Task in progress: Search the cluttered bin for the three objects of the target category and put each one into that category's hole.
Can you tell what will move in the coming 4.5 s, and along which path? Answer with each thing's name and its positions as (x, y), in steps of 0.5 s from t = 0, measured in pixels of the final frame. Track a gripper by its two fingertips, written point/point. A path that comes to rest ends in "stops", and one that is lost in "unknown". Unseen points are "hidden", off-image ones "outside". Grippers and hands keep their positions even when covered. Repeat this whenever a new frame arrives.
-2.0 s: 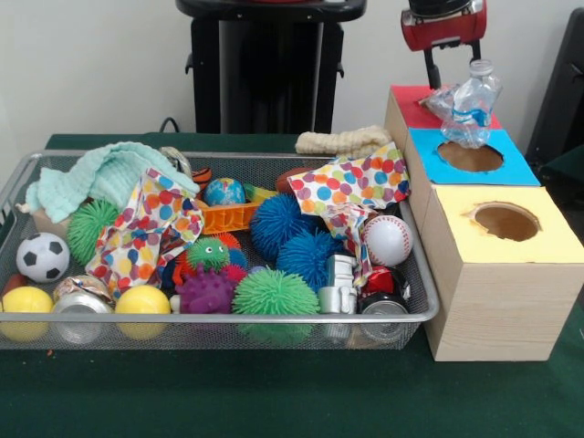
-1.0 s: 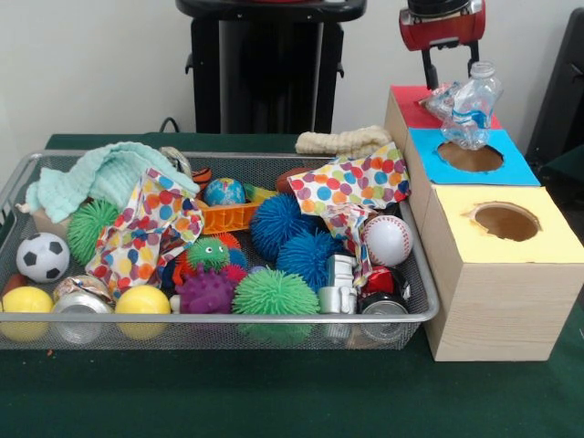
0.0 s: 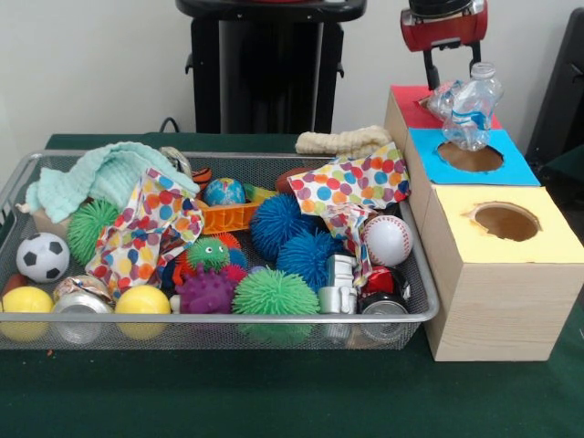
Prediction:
gripper: (468, 87)/(438, 92) (469, 87)/(438, 93) (469, 87)/(438, 93) (469, 88)/(439, 93) (471, 88)/(441, 94) (472, 89)/(442, 94) (473, 89)/(443, 94) (482, 99)/(450, 104) (490, 106)/(456, 112) (483, 108)/(450, 113)

